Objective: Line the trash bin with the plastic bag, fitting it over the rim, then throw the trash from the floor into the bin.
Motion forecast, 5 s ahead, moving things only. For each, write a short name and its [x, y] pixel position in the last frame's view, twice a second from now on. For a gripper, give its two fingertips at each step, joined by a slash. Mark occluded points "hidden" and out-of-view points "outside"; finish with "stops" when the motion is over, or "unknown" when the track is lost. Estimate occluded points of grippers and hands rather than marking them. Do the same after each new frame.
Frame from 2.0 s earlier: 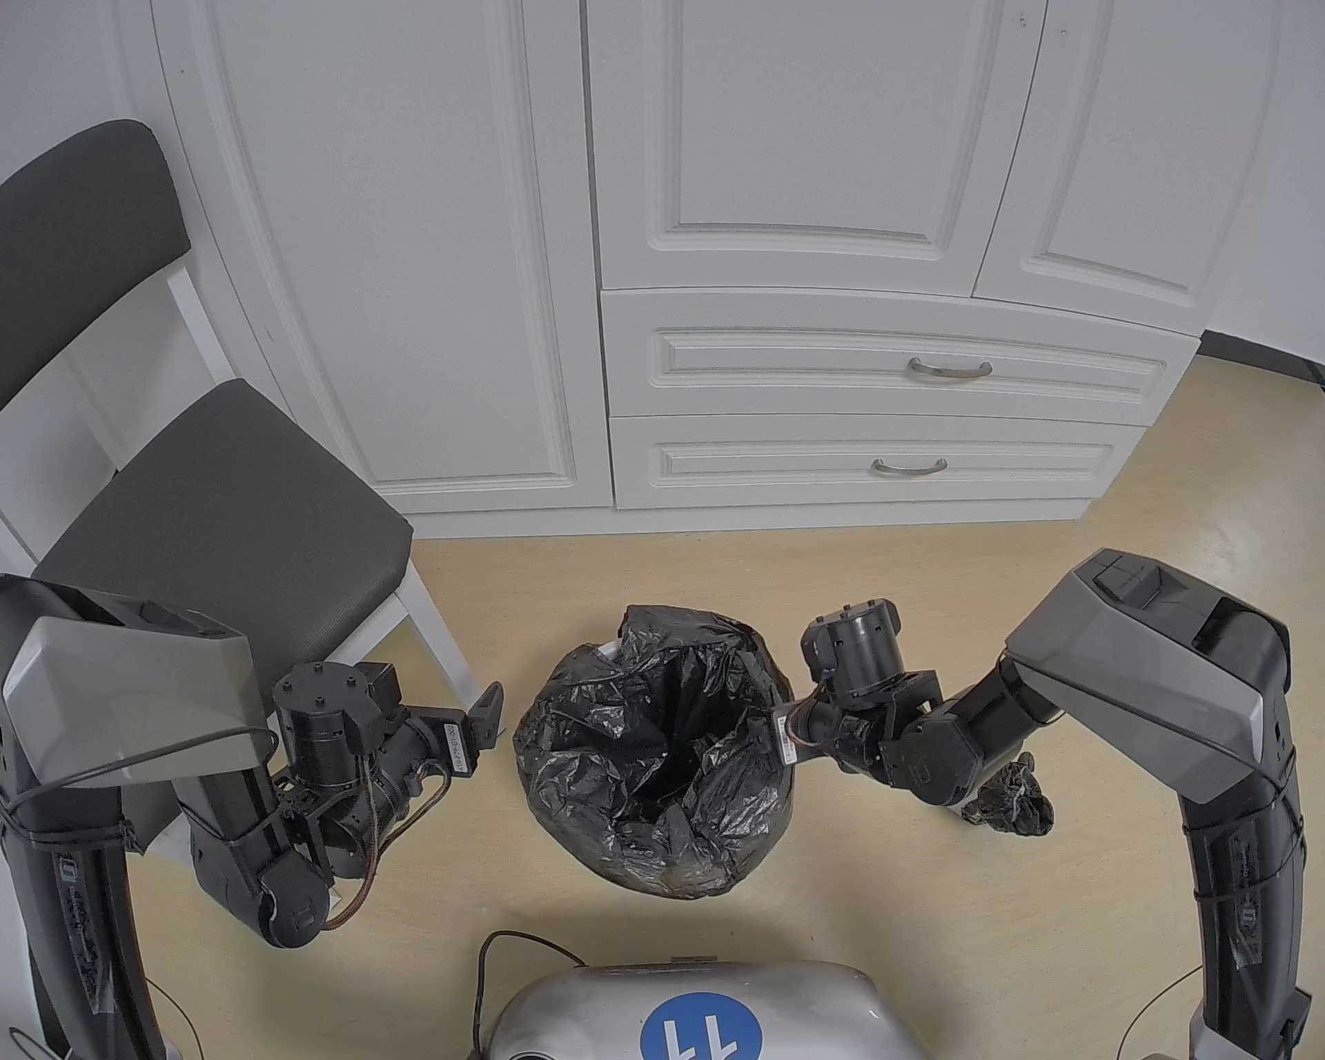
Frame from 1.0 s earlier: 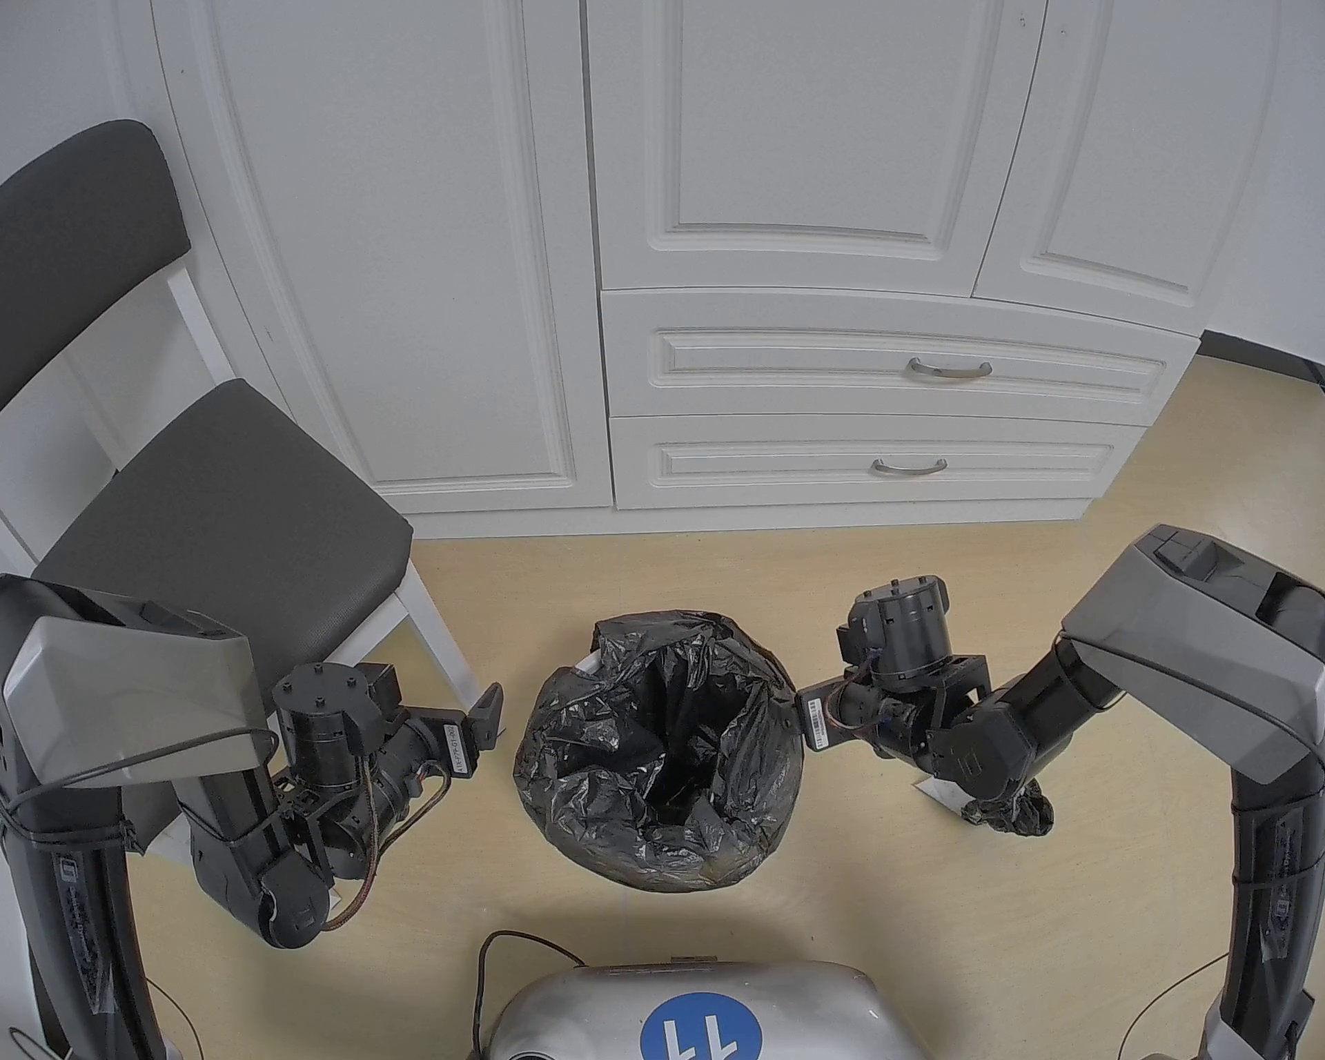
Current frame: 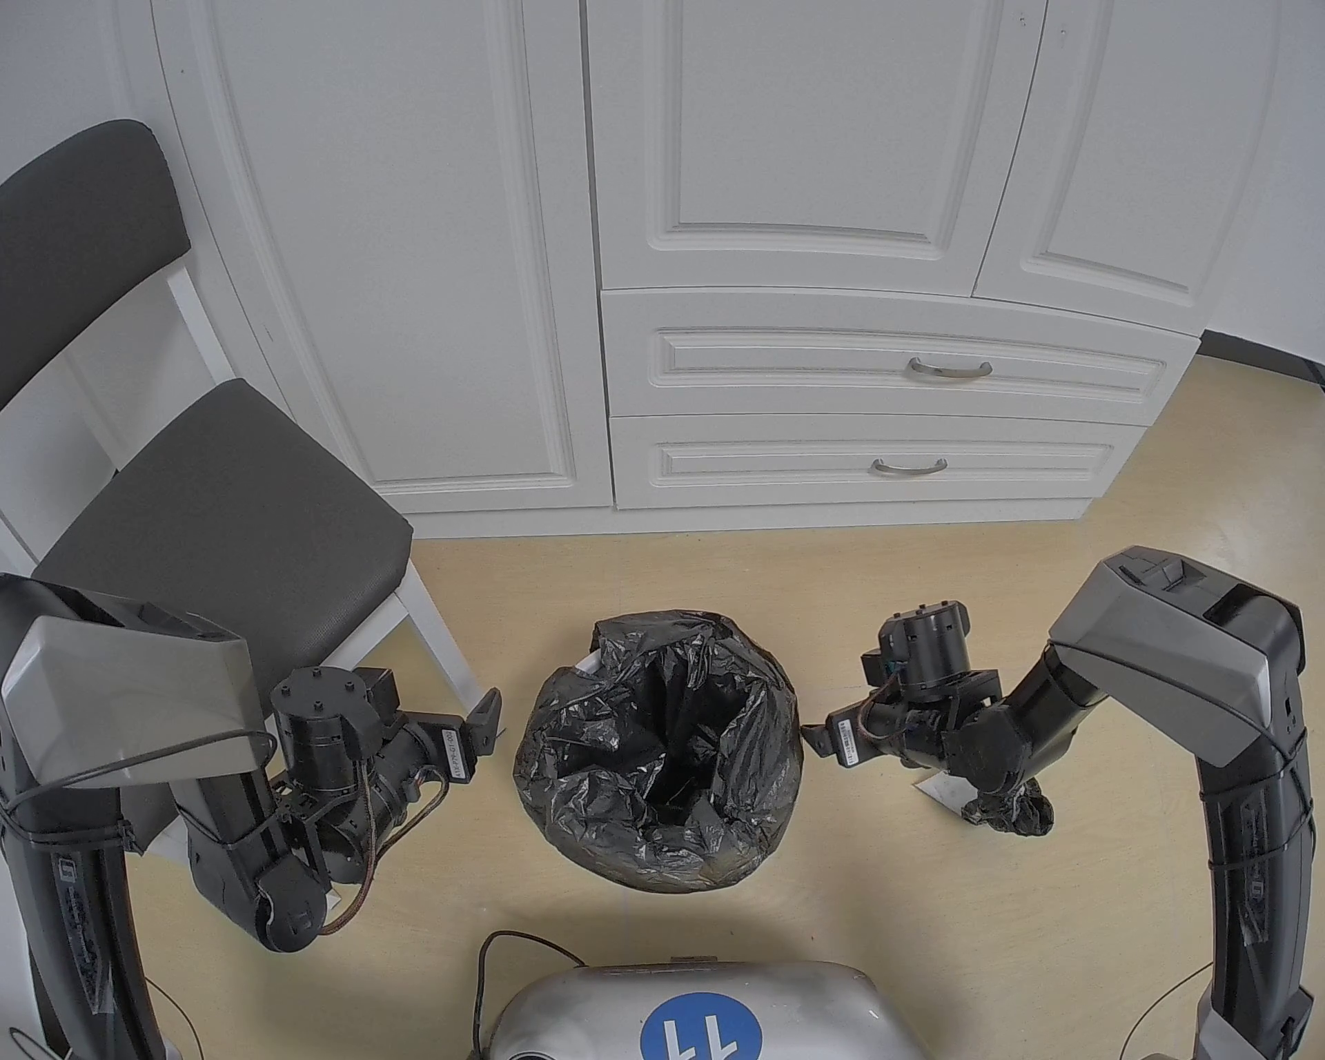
robot's right gripper: [809, 728]/[889, 695] [826, 772]/[879, 709] [811, 864]/[849, 787] [783, 838]/[814, 766] [799, 786]/[801, 782] [789, 839]/[815, 765] [767, 831]/[793, 752] [785, 783]/[786, 779] [803, 763]/[805, 760] [800, 807]/[824, 737] [762, 805]/[785, 727]

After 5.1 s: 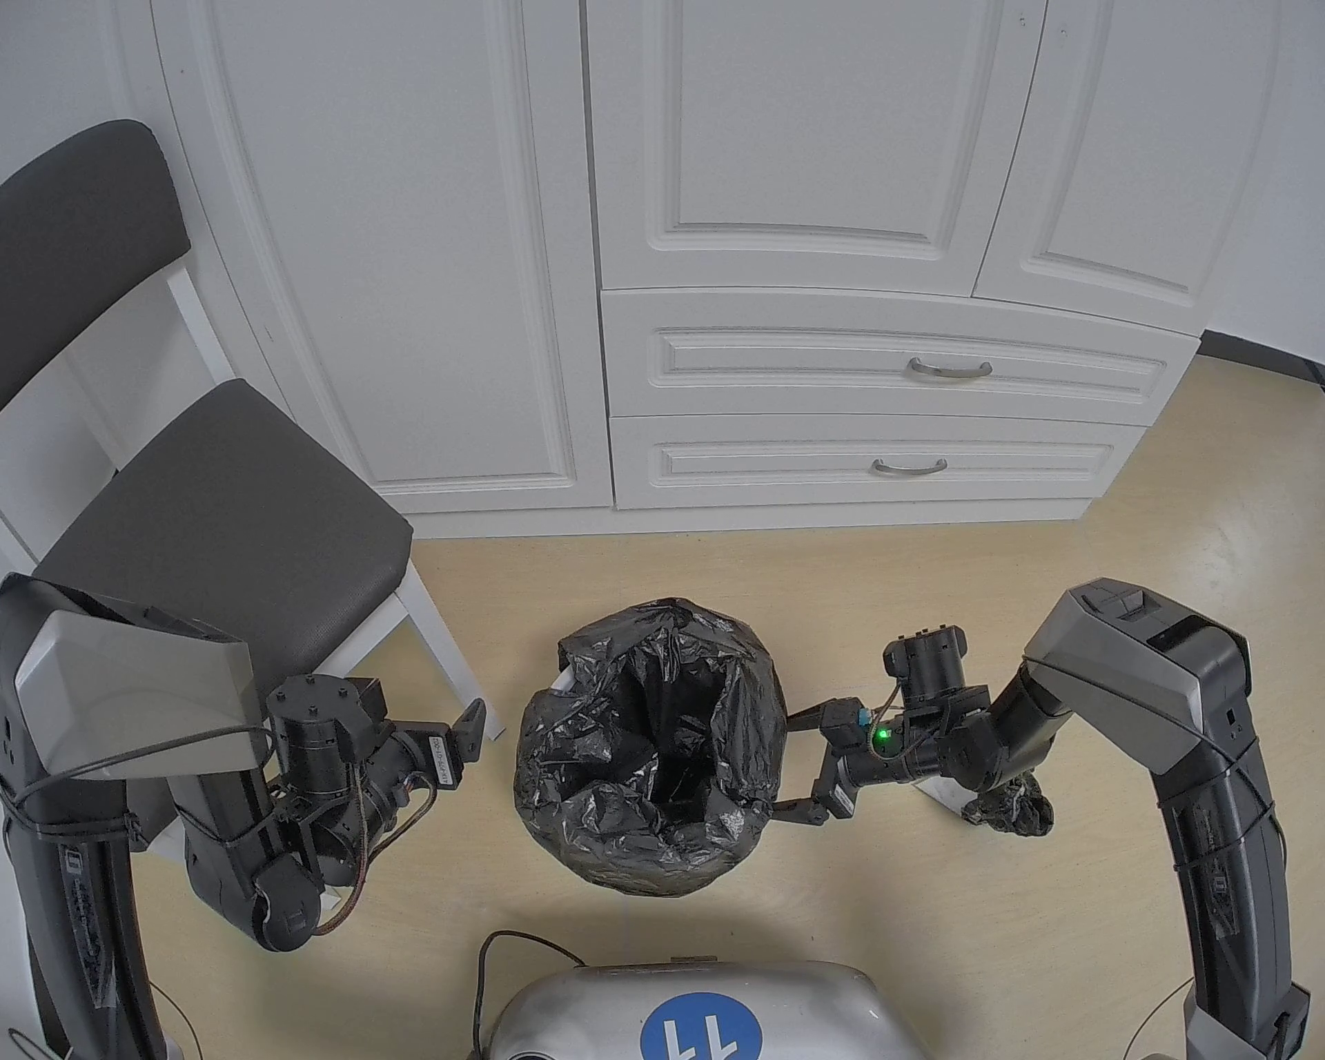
robot's left gripper: [378, 704]/[477, 707] [377, 704]/[475, 707] [376, 705]/[474, 708] [377, 703]/[476, 706] [378, 700]/[477, 703] [392, 712]/[495, 719] [433, 697]/[532, 702] [442, 707]/[531, 708] [450, 726]/[536, 728] [463, 744]/[546, 750] [452, 720]/[532, 729]
robot's right gripper: [759, 807]/[781, 729] [769, 771]/[770, 766] [792, 741]/[793, 738] [790, 724]/[791, 721] [786, 748]/[789, 743] [828, 776]/[859, 730] [866, 693]/[918, 672] [881, 692]/[935, 683] [880, 697]/[935, 688] [878, 705]/[932, 695] [876, 712]/[930, 702]

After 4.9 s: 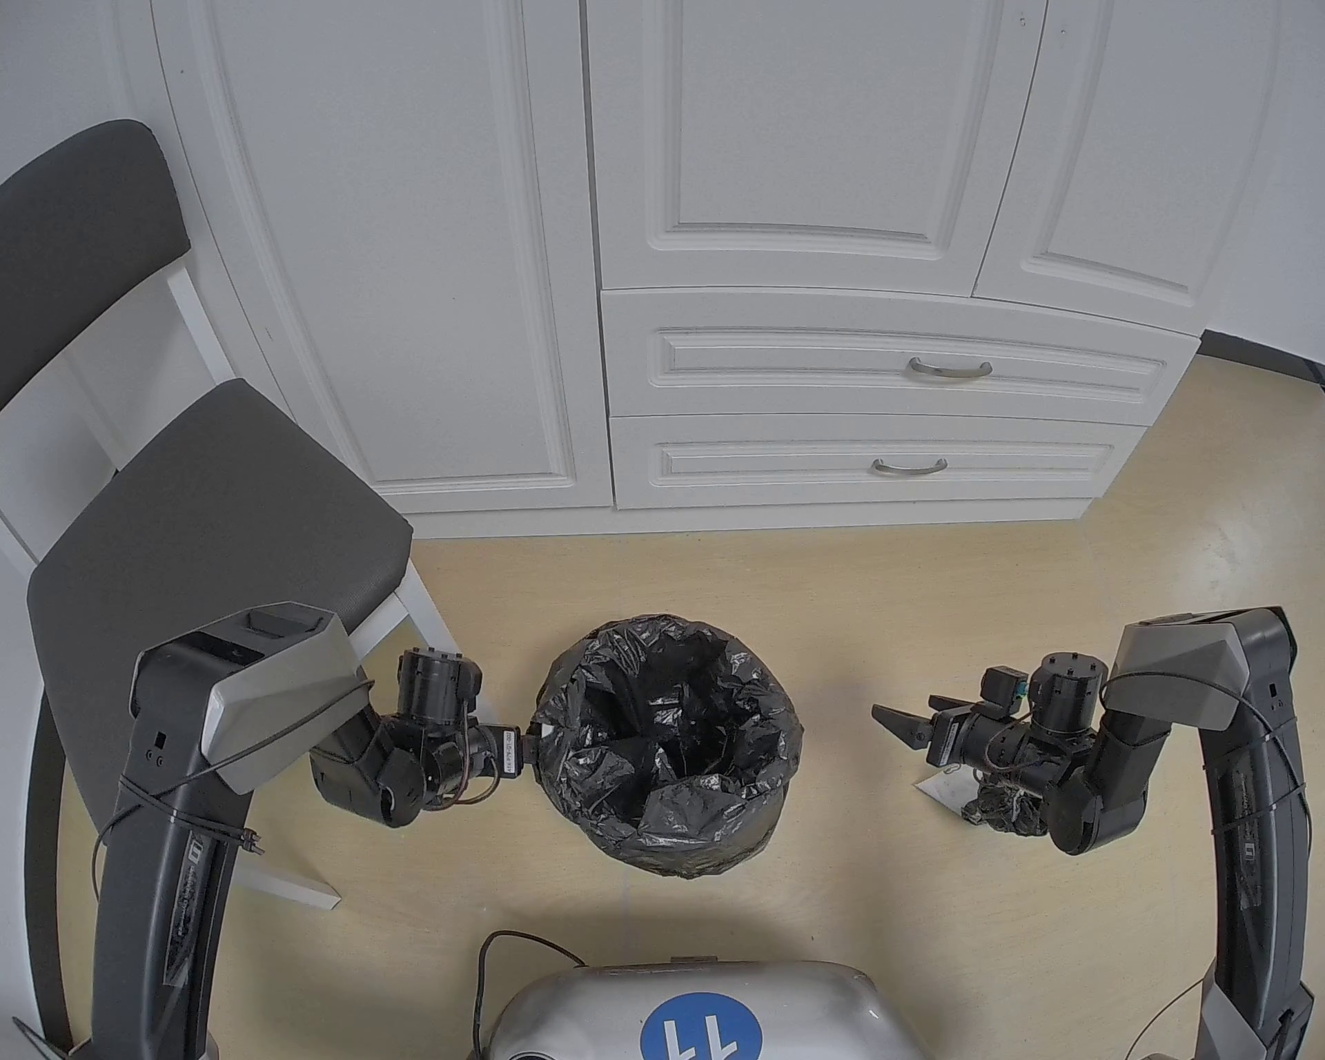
robot's left gripper: [455, 733]/[536, 739] [451, 705]/[527, 716] [454, 720]/[531, 733] [440, 723]/[525, 742] [423, 740]/[516, 765] [429, 731]/[538, 765] [410, 704]/[538, 750] [361, 640]/[497, 683] [330, 600]/[467, 638] [334, 598]/[471, 636] [340, 607]/[476, 646]
robot's right gripper: [876, 711]/[930, 701] [875, 718]/[929, 707] [875, 719]/[929, 709] [878, 711]/[932, 700] [896, 673]/[952, 656] [961, 581]/[1034, 563] [989, 644]/[1064, 624] [975, 644]/[1043, 651] [980, 749]/[1044, 757] [957, 785]/[1020, 787] [985, 784]/[991, 784]

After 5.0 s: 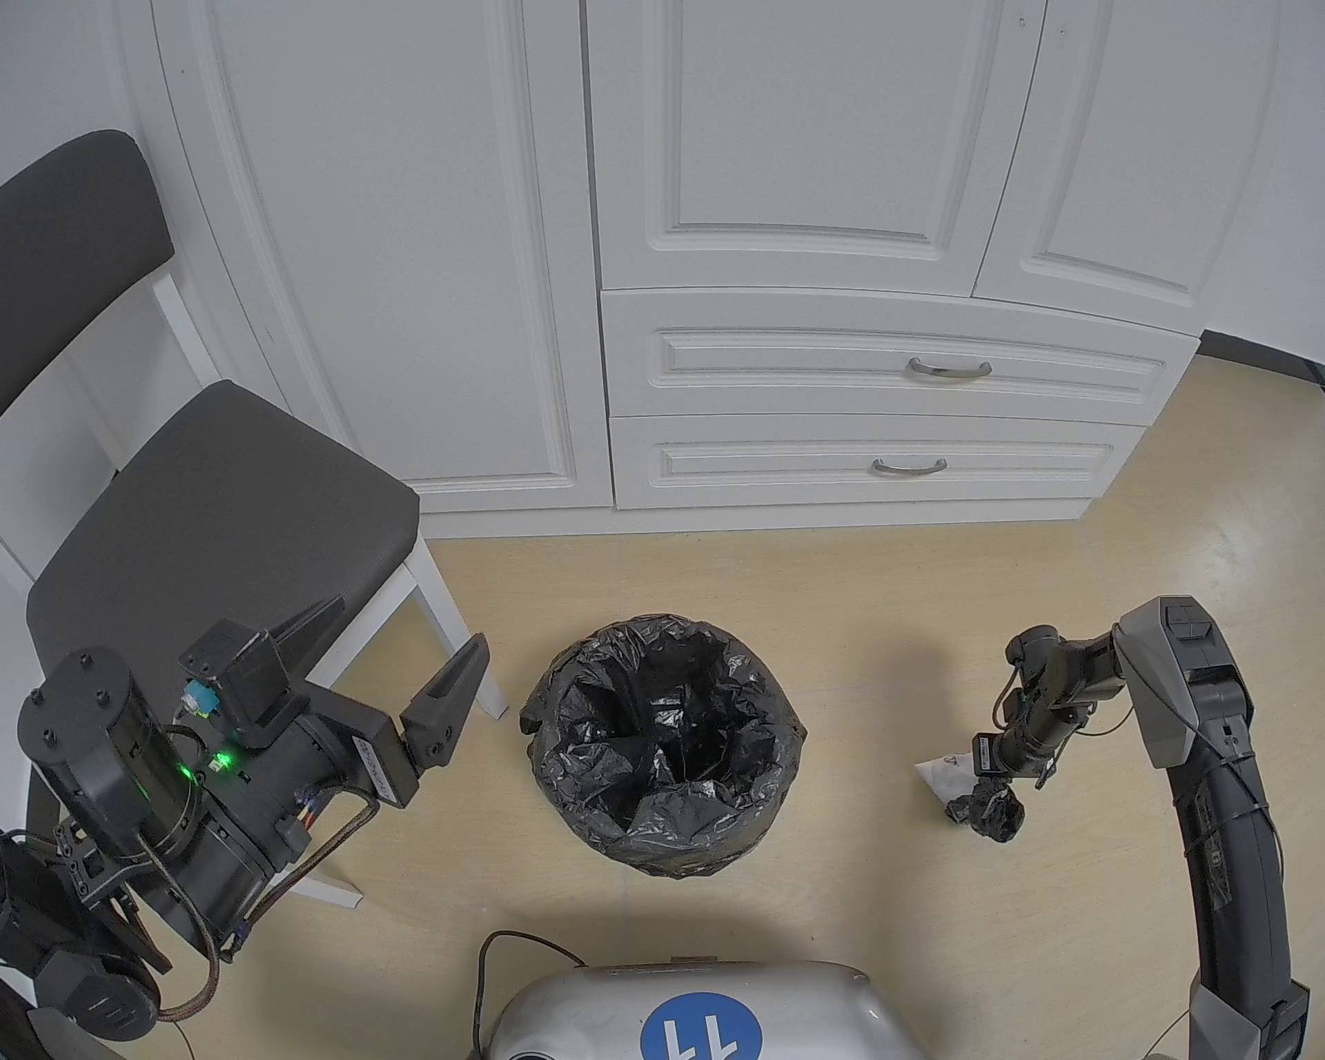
crumpled black and white trash: [975, 795] [910, 753] [794, 698] [677, 643] [633, 694] [660, 745] [631, 793] [648, 776] [673, 787] stops
robot's left gripper: [340, 607]/[476, 646] [346, 607]/[483, 649] [333, 581]/[475, 626] [311, 559]/[455, 605] [280, 538]/[420, 576] [282, 544]/[421, 582] [284, 546]/[422, 585] [285, 549]/[423, 588] [287, 553]/[426, 593] stops
robot's right gripper: [985, 784]/[991, 784] [998, 705]/[1002, 706] [932, 561]/[937, 565] [710, 586]/[716, 592] [651, 682]/[658, 687] [678, 728]/[684, 732] [649, 777]/[655, 780] [668, 766]/[674, 769] [692, 773]/[698, 776] [683, 764]/[689, 767] [641, 738]/[724, 790]

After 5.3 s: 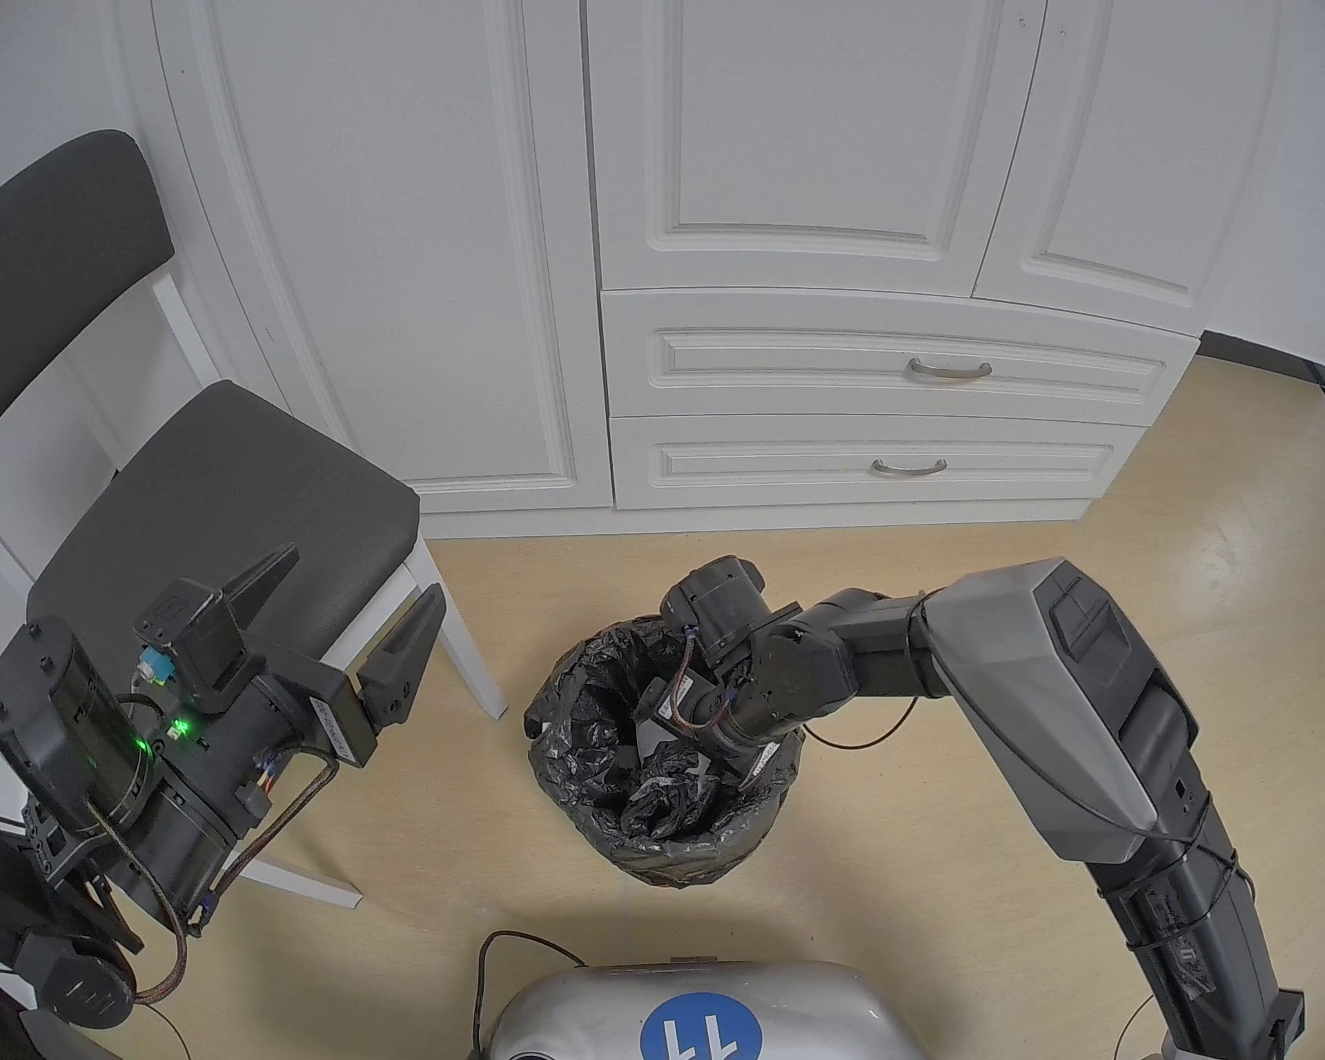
robot's left gripper: [294, 557]/[433, 597] [295, 555]/[434, 594] [275, 550]/[411, 584] [173, 501]/[301, 523] [17, 477]/[124, 469] outside/[45, 512] outside outside outside/[10, 830] [5, 874]/[90, 892] [32, 879]/[121, 913]
robot's right gripper: [642, 720]/[725, 775] [696, 605]/[786, 664] [784, 530]/[880, 567] [966, 455]/[1056, 466] [1162, 458]/[1235, 468] [1311, 498]/outside outside outside outside [1284, 851]/outside [1268, 866]/outside

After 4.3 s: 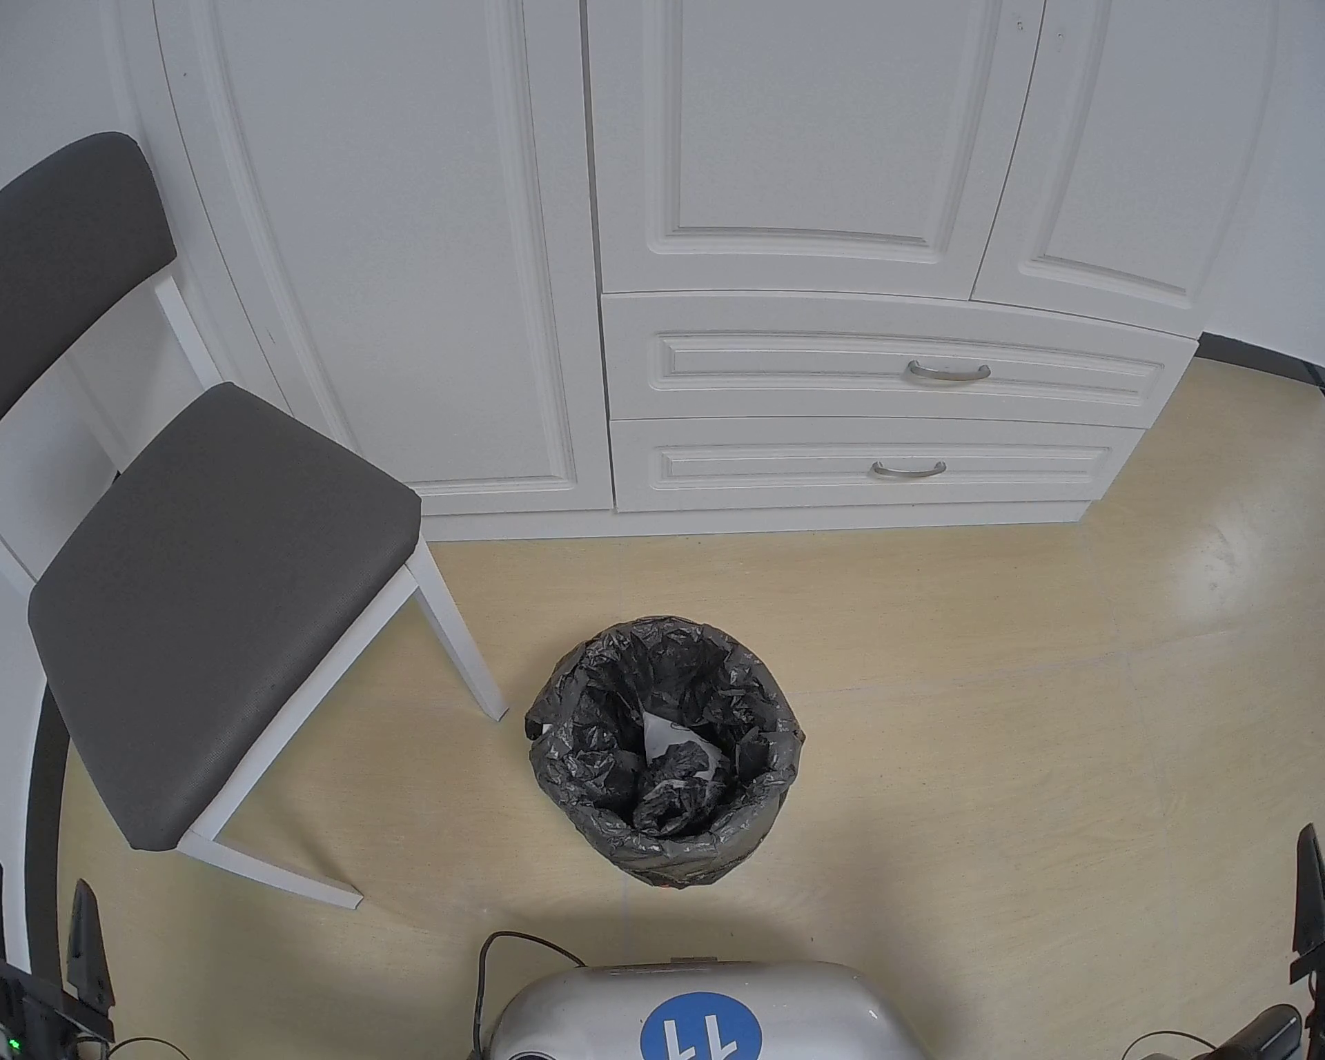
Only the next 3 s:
robot's left gripper: outside/[83, 886] [17, 873]/[105, 900] [33, 879]/[124, 915] [57, 891]/[152, 938] stops
robot's right gripper: [1308, 829]/outside [1269, 865]/outside [1271, 863]/outside [1260, 873]/outside [1231, 907]/[1301, 846] stops

